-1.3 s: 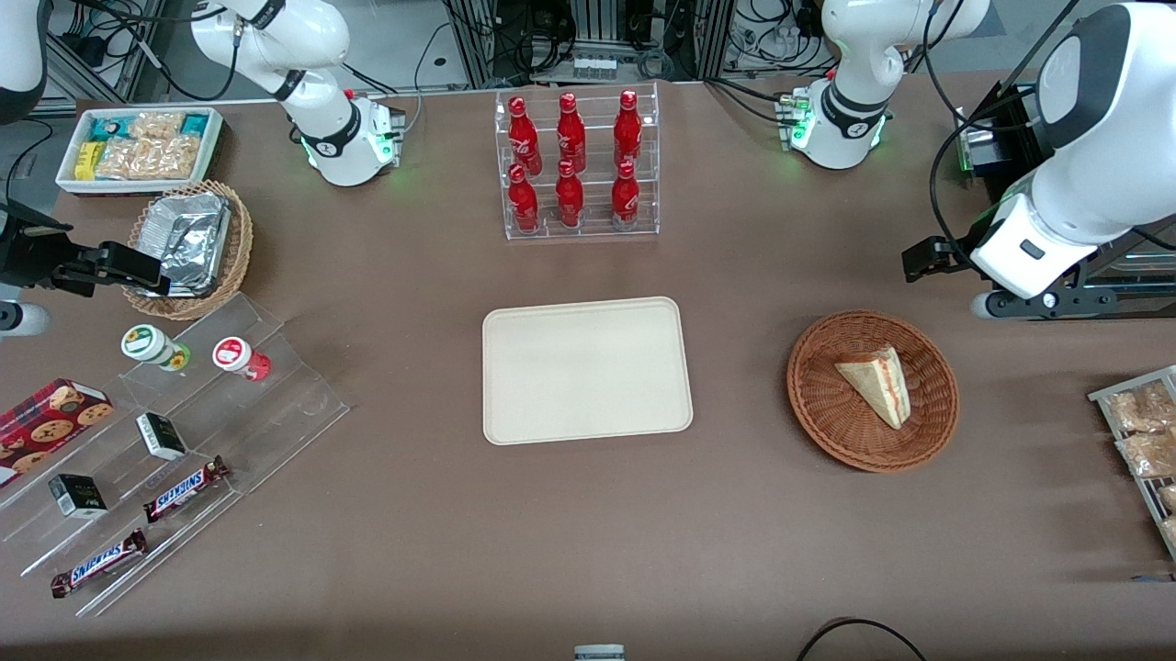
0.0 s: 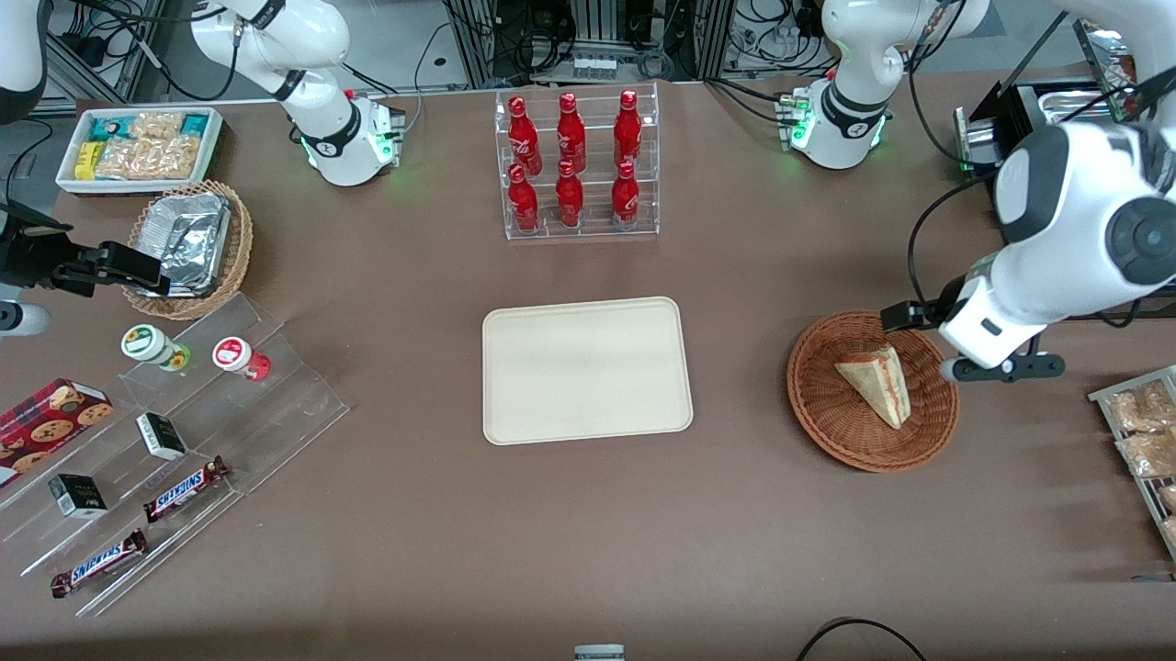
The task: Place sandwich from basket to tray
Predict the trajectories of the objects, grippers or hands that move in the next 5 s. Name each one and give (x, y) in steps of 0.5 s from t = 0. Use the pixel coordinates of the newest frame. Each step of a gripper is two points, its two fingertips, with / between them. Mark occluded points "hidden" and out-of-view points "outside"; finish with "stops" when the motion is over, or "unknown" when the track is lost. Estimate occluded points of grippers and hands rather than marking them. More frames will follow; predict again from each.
triangular sandwich: (878, 386) (878, 386) (878, 386) (878, 386) (878, 386) (878, 382) (877, 377) (843, 376) (754, 384) (675, 387) (614, 382)
gripper: (889, 327)/(950, 323) (872, 356)/(929, 351) (880, 371)/(929, 353) (879, 372)/(918, 342) (870, 373)/(908, 344) (861, 381)/(895, 355) (873, 371)/(885, 363) (844, 355)/(851, 351) (745, 355)/(754, 354) (667, 364)/(675, 362) (607, 361)/(614, 359)

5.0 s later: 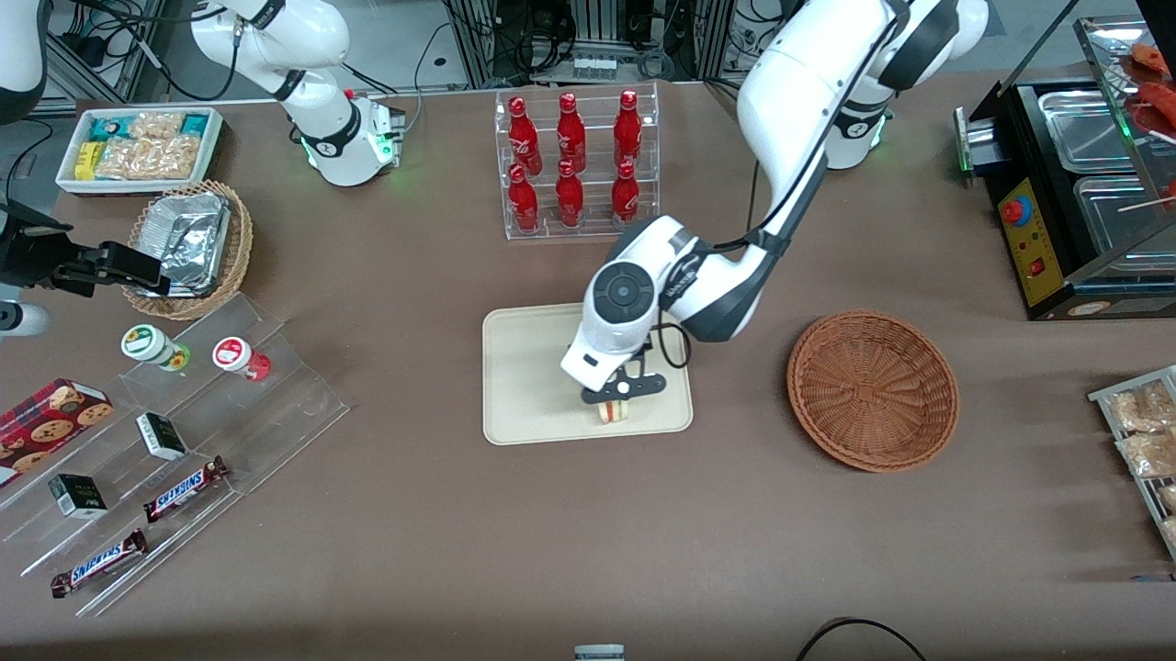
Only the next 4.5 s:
gripper: (604, 361)/(612, 359) (587, 355)/(595, 354) (587, 354)/(595, 352) (570, 356)/(601, 350) (563, 355)/(616, 345) (608, 359)/(665, 356) (704, 374)/(765, 372) (807, 369)/(872, 376) (879, 310)/(945, 320) (918, 252)/(988, 258)

